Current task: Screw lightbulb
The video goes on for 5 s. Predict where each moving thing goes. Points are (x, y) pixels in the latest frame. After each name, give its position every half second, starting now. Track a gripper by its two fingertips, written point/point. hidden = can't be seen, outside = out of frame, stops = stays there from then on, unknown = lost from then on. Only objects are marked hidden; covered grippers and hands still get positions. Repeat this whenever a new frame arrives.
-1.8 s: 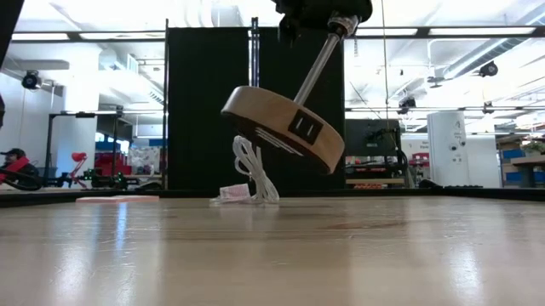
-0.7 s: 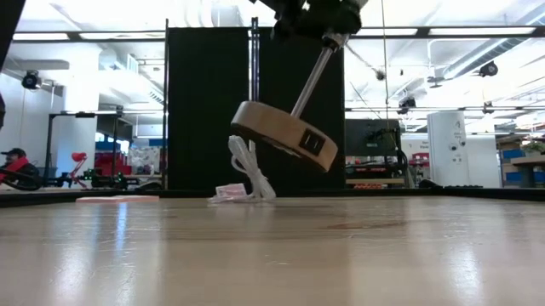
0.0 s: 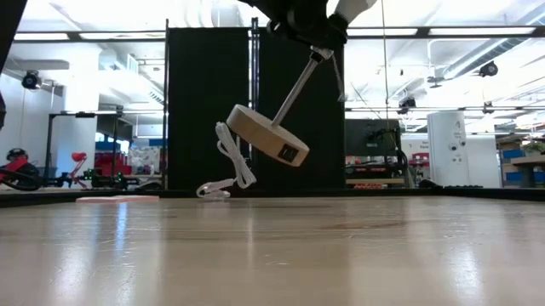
robot's right gripper: outside outside/(375, 1) outside/(368, 5) outside/(377, 3) outside outside/(364, 0) outside/(355, 8) outside/(344, 6) outside outside outside

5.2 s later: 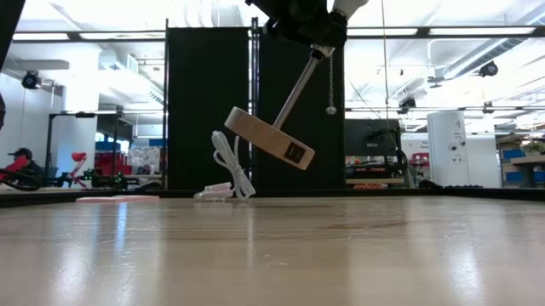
robot's right gripper: outside outside outside outside outside outside outside (343, 5)/(379, 13) outside/(367, 5) outside/(363, 7) outside/(370, 6)

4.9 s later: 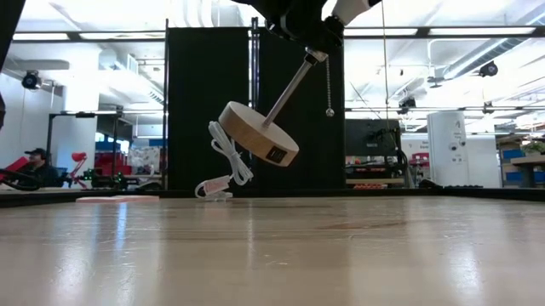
table lamp with round wooden base: (275, 110) (275, 110) (276, 110) (277, 111) (275, 111) (282, 113) (294, 111) (295, 96) (281, 105) (273, 108) (263, 93)
white light bulb: (352, 4) (352, 4) (350, 4) (352, 3) (354, 5) (358, 2) (362, 0) (364, 0) (359, 0) hidden (396, 13)
robot's left gripper: (329, 48)/(336, 50) (329, 48)/(336, 50) (328, 48)/(336, 50) (330, 48)/(338, 49) (330, 48)/(338, 49) (340, 45)/(348, 42) (352, 41)/(357, 29) (354, 28)/(357, 10) (349, 34)/(349, 19) (345, 39)/(344, 22) (329, 43)/(330, 29)
robot's right gripper: outside/(367, 3) outside/(366, 7) (338, 1)/(361, 5) outside/(364, 9) outside/(361, 17) outside/(350, 12) outside outside outside outside outside

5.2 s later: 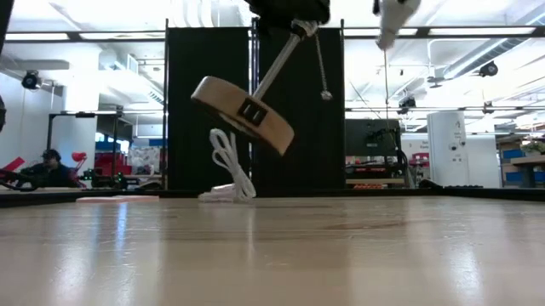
table lamp with round wooden base: (260, 87) (292, 88) (284, 107) (272, 127) (266, 135) (262, 138) (260, 144) (272, 149) (286, 151) (280, 159) (280, 159)
white light bulb: (396, 13) (441, 90) (475, 125) (508, 157) (520, 172) (524, 180) (526, 184) (526, 184) (513, 184) (514, 184) (522, 184)
robot's left gripper: (320, 29)/(323, 15) (312, 28)/(323, 16) (302, 52)/(312, 47) (299, 64)/(309, 59) (303, 55)/(312, 49) (300, 61)/(310, 56) (297, 69)/(306, 65) (306, 77)/(318, 72) (297, 87)/(310, 81) (286, 102)/(303, 93) (258, 105)/(273, 98)
robot's right gripper: (395, 2)/(375, 12) (439, 93)/(420, 99) (509, 148)/(479, 151) (532, 171)/(500, 174) outside/(519, 190) outside/(517, 199) outside/(509, 197) (543, 138)/(505, 142) (483, 100)/(470, 109) (483, 103)/(469, 114) (456, 69)/(445, 86)

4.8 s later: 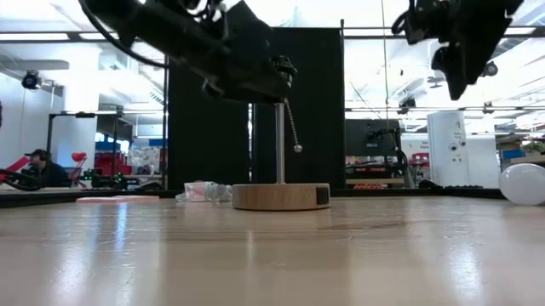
white light bulb: (525, 184) (518, 184) (512, 184) (516, 184) (525, 184) (518, 184) (511, 184) (519, 184) (524, 184) (515, 184) (516, 184)
robot's left gripper: (276, 102)/(293, 95) (219, 70)/(228, 51) (201, 0)/outside outside outside outside outside outside outside (127, 2)/outside (112, 15)/outside
robot's right gripper: (468, 84)/(455, 99) (446, 42)/(433, 65) outside outside outside outside outside outside outside outside outside

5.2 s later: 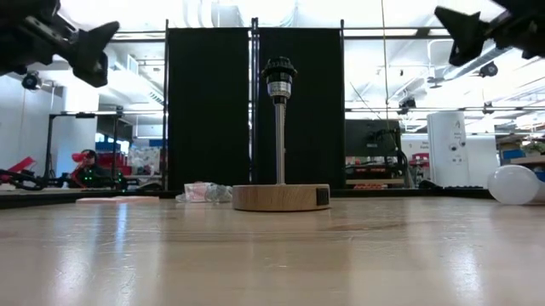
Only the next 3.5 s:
robot's left gripper: (119, 25)/outside (133, 15)/outside (152, 42)/(128, 17) (142, 51)/(104, 22) (136, 77)/(104, 32) (139, 85)/(109, 40) (139, 97)/(111, 52) (139, 109)/(112, 65)
robot's right gripper: outside/(435, 8) (461, 7)/(433, 27) (472, 12)/(436, 37) (471, 43)/(437, 68) stops

